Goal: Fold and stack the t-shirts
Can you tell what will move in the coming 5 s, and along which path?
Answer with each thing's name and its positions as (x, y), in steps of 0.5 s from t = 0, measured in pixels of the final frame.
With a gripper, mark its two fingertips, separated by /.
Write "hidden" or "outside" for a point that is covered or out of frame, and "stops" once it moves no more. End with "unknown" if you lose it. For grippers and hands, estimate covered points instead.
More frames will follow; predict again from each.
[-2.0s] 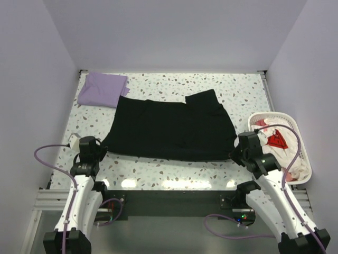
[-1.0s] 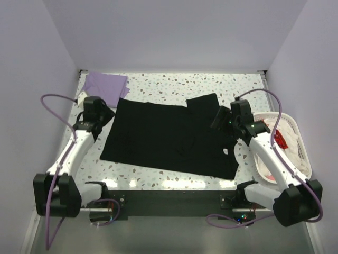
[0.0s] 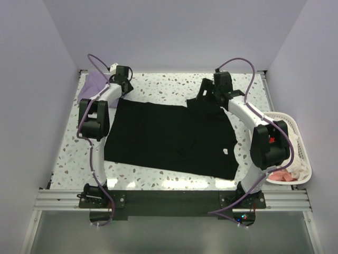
robot's left gripper: (124, 92)/(129, 89) (120, 93)/(124, 90) (116, 91)/(120, 89) (116, 88)/(122, 85) (121, 86)/(126, 84) (119, 96)/(124, 95) (119, 99)/(124, 98) (122, 99)/(122, 99) stops
robot's right gripper: (198, 97)/(211, 101) (197, 97)/(211, 101) (196, 98)/(210, 101) (195, 99)/(209, 102) (195, 98)/(209, 102) (195, 99)/(208, 102) (195, 99)/(208, 103) (196, 100)/(210, 104) (211, 96)/(223, 101) (211, 95)/(219, 98) (214, 93)/(214, 93)

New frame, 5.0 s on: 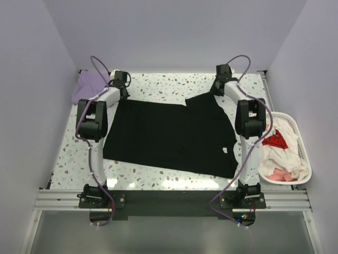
black t-shirt: (173, 135) (174, 127) (172, 126) (172, 130) (172, 134) (172, 136) stops
robot's left gripper: (122, 98)/(122, 98) (121, 94)/(121, 94) (117, 91)/(117, 91) (114, 96)/(114, 96) (114, 107)/(114, 107) (113, 112)/(113, 112) (112, 117)/(112, 117) (111, 120)/(111, 120) (110, 124)/(110, 124) (108, 124)/(111, 121) (124, 122)/(127, 120)
robot's right gripper: (214, 93)/(214, 93) (215, 79)/(215, 79) (221, 86)/(221, 86) (227, 98)/(227, 98) (228, 113)/(228, 113) (226, 122)/(226, 122) (226, 126)/(226, 126) (227, 129)/(227, 129) (226, 137)/(226, 137) (219, 136)/(225, 139) (213, 135)/(220, 137)

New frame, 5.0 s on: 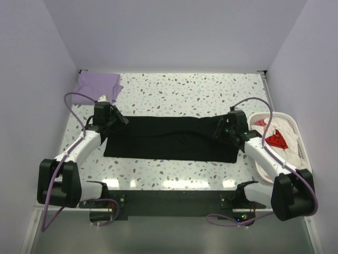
robot's left gripper: (124, 122)/(127, 120) (134, 126)/(137, 125) (135, 127)/(138, 126) (136, 120)/(139, 119) (137, 122)/(139, 121) (137, 122)/(140, 121) (137, 122)/(140, 122) (137, 123)/(140, 122) (137, 123)/(140, 122) (138, 123)/(140, 123) (138, 130)/(140, 129)
robot's right gripper: (213, 135)/(220, 137) (196, 135)/(203, 136) (196, 134)/(204, 135) (198, 119)/(206, 120) (195, 125)/(200, 125) (193, 128)/(194, 128) (187, 142)/(191, 142) (196, 129)/(205, 130) (203, 137)/(210, 138) (200, 146)/(207, 146) (199, 149)/(206, 150)

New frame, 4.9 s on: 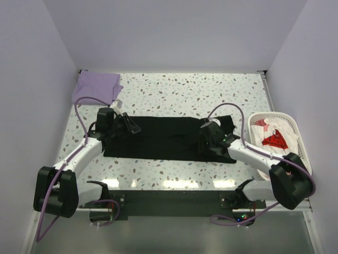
black t-shirt: (172, 138) (172, 138) (172, 138) (172, 138) (172, 138) (172, 132) (167, 127) (170, 128) (172, 129) stops
robot's left gripper: (138, 130)/(140, 129) (137, 129)/(140, 128) (136, 133)/(139, 132) (135, 134)/(138, 133) (134, 142)/(136, 142) (139, 146)/(139, 146) (157, 158)/(157, 158) (186, 159)/(186, 159) (191, 148)/(192, 148) (170, 149)/(170, 149) (175, 163)/(175, 163)
robot's right gripper: (198, 150)/(206, 150) (199, 136)/(205, 137) (197, 148)/(199, 148) (197, 145)/(203, 145) (206, 142)/(211, 143) (205, 125)/(209, 126) (191, 98)/(196, 99) (183, 93)/(189, 94) (177, 92)/(189, 92) (186, 87)/(192, 87) (188, 100)/(192, 101)

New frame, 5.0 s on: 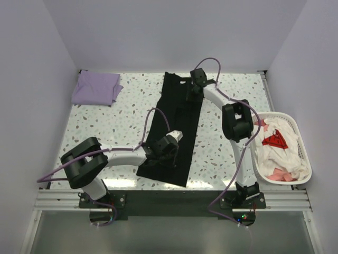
black t-shirt: (174, 130) (176, 129) (176, 129) (176, 129) (176, 129) (176, 129) (179, 130) (180, 124) (180, 116) (180, 111) (180, 110)
robot's left gripper: (177, 163)/(177, 163) (188, 160)/(189, 161) (158, 137)/(163, 137) (144, 160)/(149, 160) (144, 169)/(147, 169) (147, 173)/(149, 173) (152, 180)/(153, 180) (163, 158)/(163, 158) (165, 132)/(165, 132) (165, 117)/(165, 117) (160, 113)/(160, 112)
robot's right gripper: (188, 101)/(192, 102) (183, 96)/(192, 97) (191, 99)/(203, 102) (193, 165)/(202, 167) (188, 178)/(195, 181) (190, 181)/(194, 183) (200, 185)/(201, 185) (196, 160)/(196, 160) (193, 128)/(194, 128) (196, 117)/(196, 117) (197, 112)/(197, 112)

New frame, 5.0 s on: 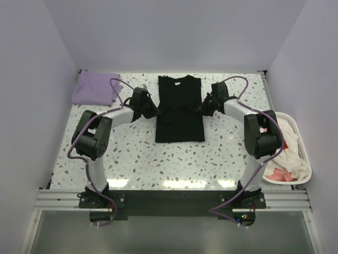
robot's left gripper: (160, 113)/(160, 113) (156, 106)/(159, 105) (176, 106)/(176, 106) (172, 109)/(172, 109) (164, 101)/(165, 100) (162, 110)/(163, 110) (161, 109)/(162, 108) (173, 124)/(174, 124) (171, 140)/(171, 140) (167, 141)/(168, 141) (157, 143)/(160, 142)
robot's right gripper: (197, 112)/(197, 112) (194, 106)/(201, 109) (185, 109)/(190, 110) (194, 108)/(199, 110) (195, 108)/(199, 110) (195, 109)/(199, 110) (197, 109)/(201, 111) (186, 126)/(191, 127) (190, 138)/(194, 140) (202, 140)/(206, 142) (207, 140)/(212, 142)

